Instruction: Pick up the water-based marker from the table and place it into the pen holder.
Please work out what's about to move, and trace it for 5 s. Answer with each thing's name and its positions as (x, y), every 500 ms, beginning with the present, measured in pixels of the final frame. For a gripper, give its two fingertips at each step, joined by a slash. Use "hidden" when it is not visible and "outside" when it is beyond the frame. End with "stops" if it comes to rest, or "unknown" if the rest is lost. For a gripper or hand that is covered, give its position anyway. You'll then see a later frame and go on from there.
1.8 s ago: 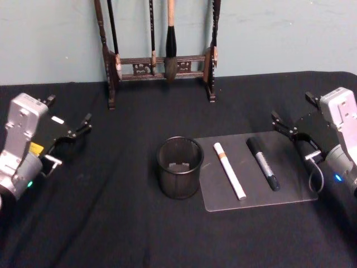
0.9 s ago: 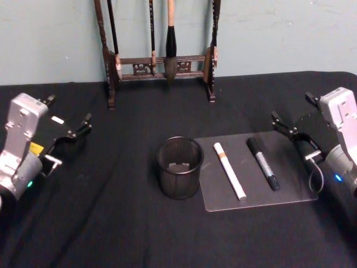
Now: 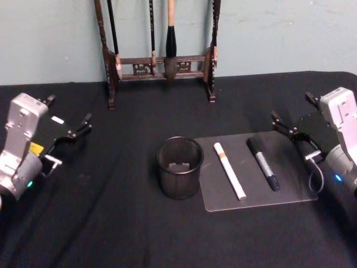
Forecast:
robot's right gripper: (276, 117)/(308, 98) (276, 117)/(308, 98) (276, 117)/(308, 98) (266, 119)/(297, 101) (243, 129)/(272, 113) (220, 143)/(247, 125) (214, 154)/(240, 136) (212, 161)/(237, 143) (211, 166)/(236, 148) (210, 168)/(235, 150) (210, 169)/(235, 152)

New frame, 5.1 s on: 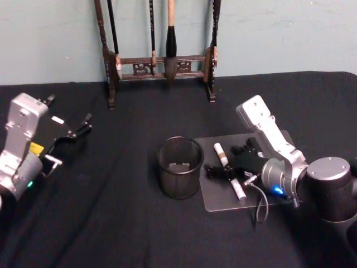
white marker with orange band: (230, 171) (230, 171) (230, 171) (230, 161) (230, 149) (219, 121) (194, 111) (177, 121) (172, 130) (171, 133) (172, 154)
robot's right gripper: (210, 169)/(235, 152) (211, 169)/(234, 152) (216, 164)/(228, 155) (220, 162)/(225, 158) (219, 138)/(224, 135) (211, 104)/(217, 100) (183, 99)/(188, 95) (166, 109)/(171, 105) (161, 119)/(166, 115) (159, 122)/(164, 118) (155, 124)/(167, 114)

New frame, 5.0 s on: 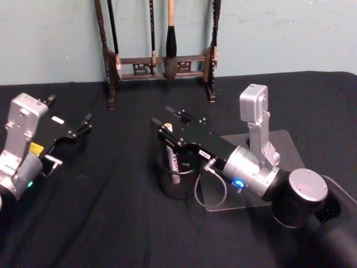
white marker with orange band: (172, 154) (177, 151) (180, 149) stops
robot's right gripper: (155, 124)/(167, 114) (149, 129)/(172, 110) (160, 114)/(186, 93) (214, 102)/(244, 87) (230, 133)/(259, 120) (237, 154)/(266, 142) (246, 159)/(274, 147) (243, 160)/(271, 147) stops

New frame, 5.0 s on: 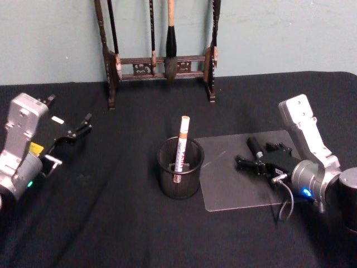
white marker with orange band: (181, 149) (181, 149) (181, 149) (181, 149) (181, 149) (181, 149) (181, 150) (181, 151) (180, 152) (186, 155) (187, 156)
black marker with gray label: (263, 164) (262, 164) (259, 162) (250, 145) (220, 114) (189, 113) (179, 123) (172, 131) (171, 134) (177, 156) (181, 157)
robot's right gripper: (241, 161)/(269, 148) (246, 159)/(264, 150) (252, 156)/(259, 153) (240, 137)/(247, 133) (209, 104)/(216, 99) (180, 103)/(187, 98) (167, 114)/(174, 108) (161, 123)/(167, 117) (160, 125)/(167, 119) (154, 129)/(171, 113) (150, 133)/(176, 110)

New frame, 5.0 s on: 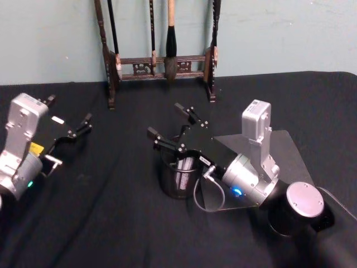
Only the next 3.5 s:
robot's right gripper: (150, 133)/(176, 110) (147, 119)/(173, 94) (183, 91)/(213, 68) (239, 109)/(270, 94) (242, 126)/(272, 112) stops

